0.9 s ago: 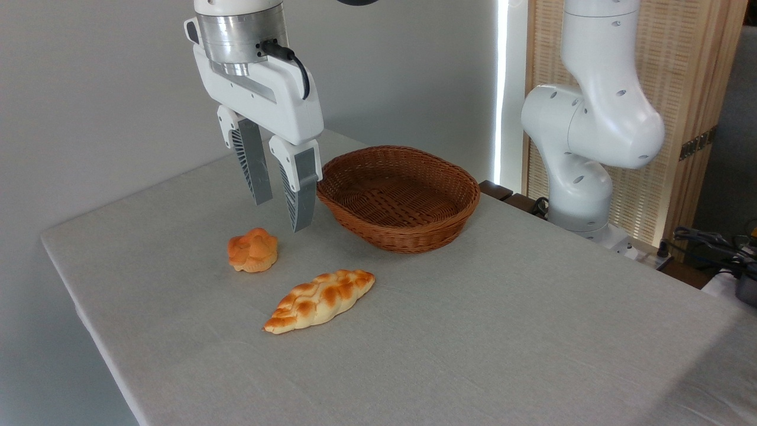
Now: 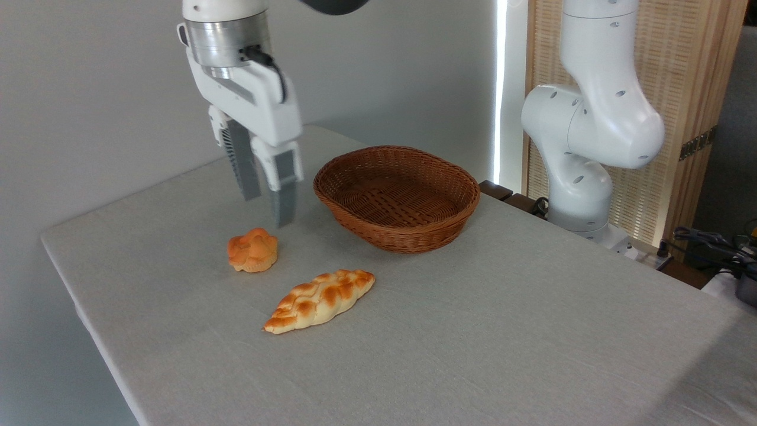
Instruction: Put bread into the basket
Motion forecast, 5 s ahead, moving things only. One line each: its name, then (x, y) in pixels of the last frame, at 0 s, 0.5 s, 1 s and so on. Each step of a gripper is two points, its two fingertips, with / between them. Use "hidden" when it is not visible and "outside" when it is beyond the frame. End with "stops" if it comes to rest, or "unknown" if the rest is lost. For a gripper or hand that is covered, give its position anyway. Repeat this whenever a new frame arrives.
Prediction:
small round bread roll: (252, 250) (252, 250) (252, 250) (252, 250) (252, 250) (250, 244) (247, 231) (243, 219) (304, 156) (362, 160) (369, 186)
white gripper with gray fingers: (284, 226)/(251, 199) (250, 234)/(226, 202) (255, 253)/(234, 221) (262, 265)/(242, 232) (262, 266)/(248, 242) (258, 254)/(248, 237) (254, 240)/(245, 225) (250, 225)/(242, 212) (309, 163)/(302, 152) (366, 165)/(359, 155) (374, 194)/(365, 182)

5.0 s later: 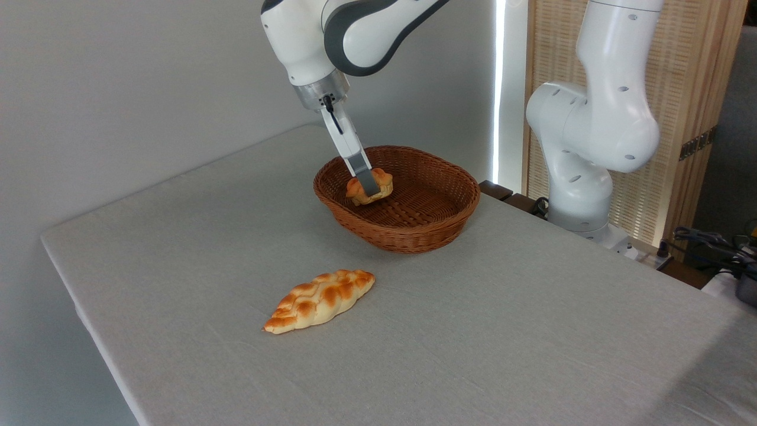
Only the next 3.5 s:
white gripper with gray fingers: (374, 194)/(365, 182) (373, 191)/(364, 179) (374, 187)/(360, 167) (353, 167)/(338, 146) (300, 171)/(278, 143) (267, 235)/(238, 206) (276, 234)/(244, 206) (285, 233)/(251, 206)

